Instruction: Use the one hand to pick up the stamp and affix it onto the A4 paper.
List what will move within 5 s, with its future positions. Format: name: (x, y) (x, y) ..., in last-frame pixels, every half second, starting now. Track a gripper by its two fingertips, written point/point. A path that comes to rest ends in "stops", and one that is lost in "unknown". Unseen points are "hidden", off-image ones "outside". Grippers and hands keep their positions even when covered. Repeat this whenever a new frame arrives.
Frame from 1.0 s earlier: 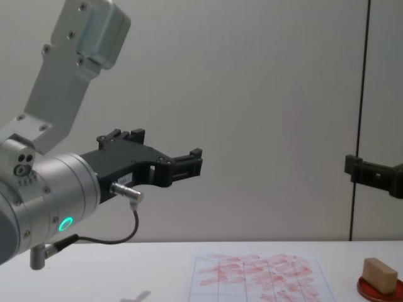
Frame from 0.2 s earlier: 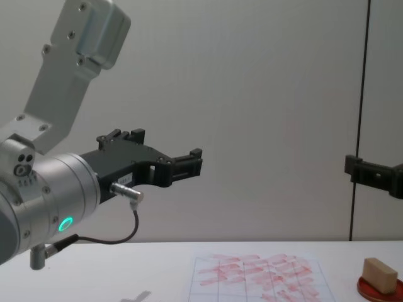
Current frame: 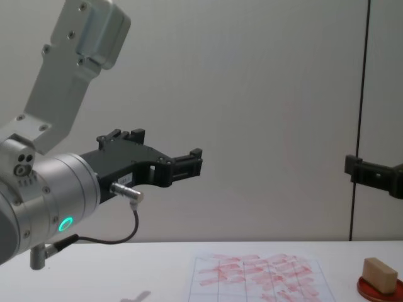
wooden block stamp: (380, 276) (380, 276) (380, 276) (380, 276) (380, 276) (380, 276) (380, 276) (380, 277) (381, 280) (376, 267) (354, 239)
right gripper: (349, 164)/(402, 151) (351, 179)/(402, 165) (363, 208)/(402, 194) (362, 230)/(402, 215) (358, 246)/(402, 232) (359, 257)/(399, 245) (363, 264)/(391, 256) (368, 271)/(382, 267) (369, 273)/(383, 270) (364, 260)/(378, 257) (344, 232)/(358, 229)

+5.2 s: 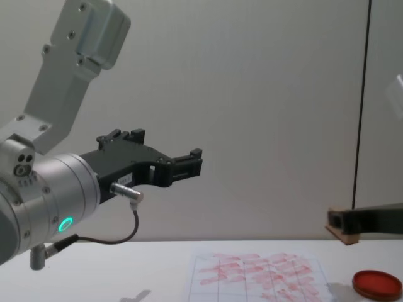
wooden block stamp: (343, 226) (314, 258) (286, 289) hidden hidden hidden (278, 221) (313, 228) (357, 237) (382, 246) (380, 257)
right gripper: (332, 219)/(347, 216) (304, 254)/(320, 250) (276, 288)/(293, 284) outside outside outside (268, 217)/(286, 213) (303, 224)/(320, 220) (347, 233)/(363, 229) (370, 236)/(390, 231) (365, 228)/(395, 221)

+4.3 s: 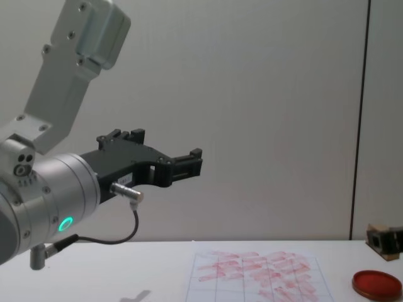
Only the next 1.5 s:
wooden block stamp: (383, 242) (381, 253) (378, 263) (376, 273)
right gripper: (373, 238)/(388, 235) (367, 231)/(393, 225) (361, 224)/(398, 215) (355, 217)/(402, 206)

